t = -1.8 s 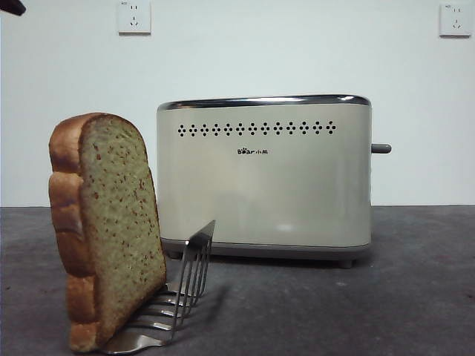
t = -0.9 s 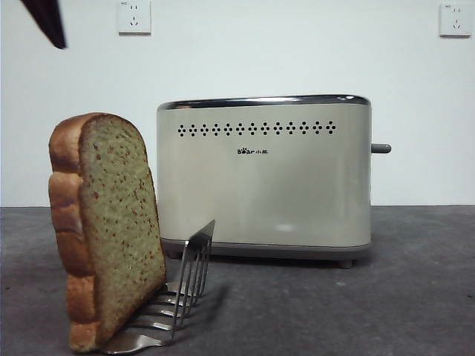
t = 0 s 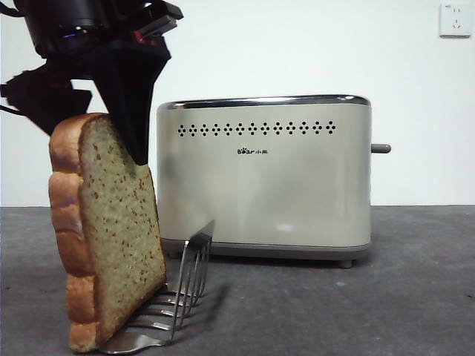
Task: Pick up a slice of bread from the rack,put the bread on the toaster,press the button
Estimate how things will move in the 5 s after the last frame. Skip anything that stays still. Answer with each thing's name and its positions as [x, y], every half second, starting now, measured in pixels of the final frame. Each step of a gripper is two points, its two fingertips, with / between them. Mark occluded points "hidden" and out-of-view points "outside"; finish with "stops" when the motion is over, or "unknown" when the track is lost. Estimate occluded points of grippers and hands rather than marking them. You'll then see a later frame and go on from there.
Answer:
slice of bread: [107, 228] [105, 203] [141, 52] hidden hidden [236, 12] [238, 33] [246, 54] [248, 69] [253, 88] [259, 106]
left gripper: [142, 164]/[104, 168] [133, 143]/[100, 146] outside outside outside outside outside [246, 21]/[244, 13] [252, 41]/[251, 33] [262, 64]/[260, 56] [273, 84]/[274, 70]

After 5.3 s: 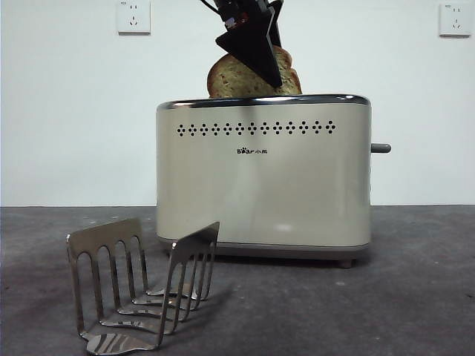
slice of bread: [258, 108] [258, 108] [258, 108] [258, 116] [260, 136] [262, 146] hidden hidden hidden [266, 147] [266, 132]
grey toaster lever: [381, 148] [381, 148] [381, 148] [381, 155] [381, 174] [381, 186] [380, 196] [380, 196] [380, 196] [380, 184] [380, 161]
left gripper: [279, 87]/[284, 65] [273, 48]/[279, 32] outside outside outside outside outside outside outside outside outside
right gripper: outside outside [417, 74]/[420, 79] [381, 127]/[384, 130] [373, 164]/[376, 168] [374, 175]/[376, 179] [369, 185]/[372, 189] [369, 186]/[371, 190] [369, 184]/[371, 189] [373, 174]/[376, 178] [384, 118]/[386, 121]

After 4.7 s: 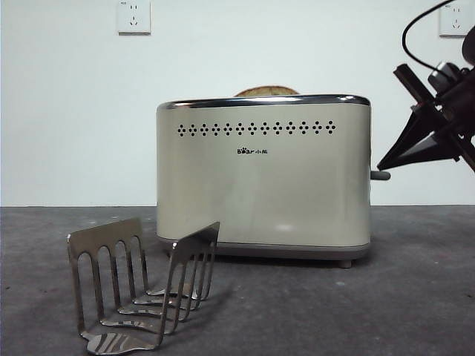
slice of bread: [266, 147] [266, 124] stops
grey toaster lever: [380, 176] [381, 152] stops
right gripper: [377, 166]/[380, 170] [388, 88]/[390, 92] outside outside outside outside outside outside outside outside outside

